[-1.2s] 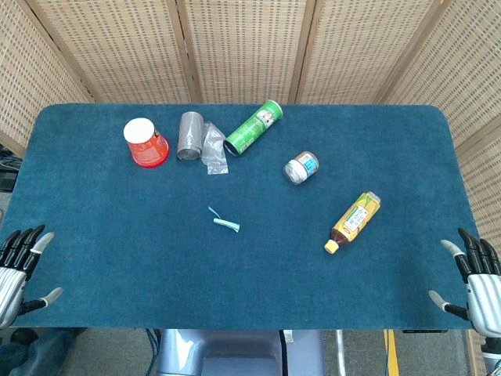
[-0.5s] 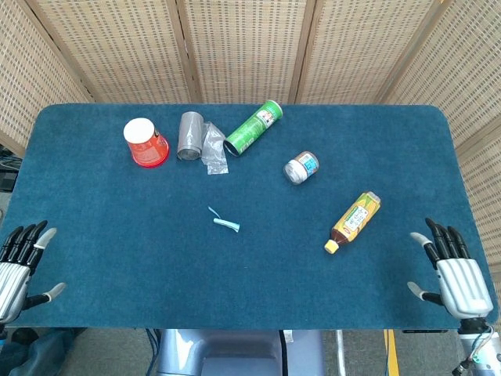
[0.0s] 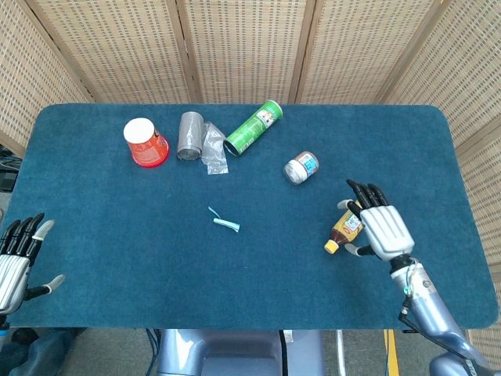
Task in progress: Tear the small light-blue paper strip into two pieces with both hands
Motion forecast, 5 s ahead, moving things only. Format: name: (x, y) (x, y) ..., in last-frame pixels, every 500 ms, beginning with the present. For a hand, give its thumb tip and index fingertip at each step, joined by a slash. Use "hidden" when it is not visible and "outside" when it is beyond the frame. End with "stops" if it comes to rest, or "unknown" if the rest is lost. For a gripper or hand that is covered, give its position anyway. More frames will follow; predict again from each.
left robot hand: (63, 277)/(52, 222) (61, 268)/(49, 212) (58, 262)/(45, 207) (59, 261)/(45, 206) (59, 260)/(45, 205) (58, 260)/(45, 205) (59, 259)/(45, 204) (59, 260)/(45, 205) (76, 246)/(72, 192) (131, 233)/(140, 193) (166, 225)/(181, 195)
right robot hand: (346, 245)/(339, 206) (279, 230)/(272, 186) (253, 228)/(252, 195) (240, 233)/(240, 211) (236, 230)/(237, 214) (233, 229)/(233, 217) (233, 228)/(233, 220) (230, 227)/(231, 219) (234, 223)/(235, 216) (233, 225)/(233, 217) (230, 226)/(230, 219)

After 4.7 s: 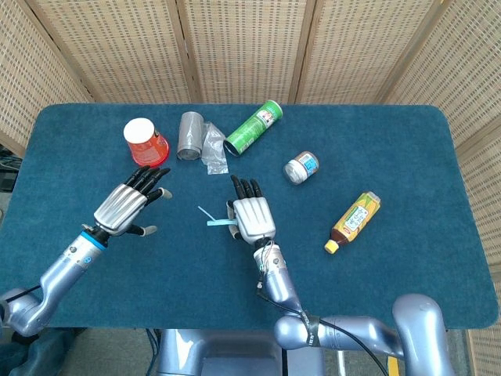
light-blue paper strip: (222, 222) (219, 223) (216, 225) (217, 224) (218, 224) (218, 224) (220, 222) (229, 218) (238, 220) (251, 220) (254, 220)
short light-blue paper piece: (206, 213) (204, 214) (200, 215) (202, 215) (203, 215) (203, 215) (202, 213) (189, 205) (151, 198) (140, 212) (139, 215)
left robot hand: (156, 228)/(171, 196) (173, 223)/(187, 194) (184, 218)/(196, 194) (190, 222)/(198, 204) (196, 222)/(200, 210) (200, 218)/(201, 211) (198, 215)/(199, 210) (183, 208)/(184, 203) (145, 202)/(145, 196) (123, 209)/(131, 176) (84, 221)/(78, 170)
right robot hand: (232, 226)/(232, 219) (229, 226)/(229, 219) (225, 229)/(226, 220) (227, 228)/(227, 220) (227, 228)/(228, 220) (227, 228)/(228, 220) (230, 226)/(230, 219) (238, 222)/(238, 214) (247, 224)/(247, 216) (249, 232)/(245, 193) (287, 221)/(278, 171)

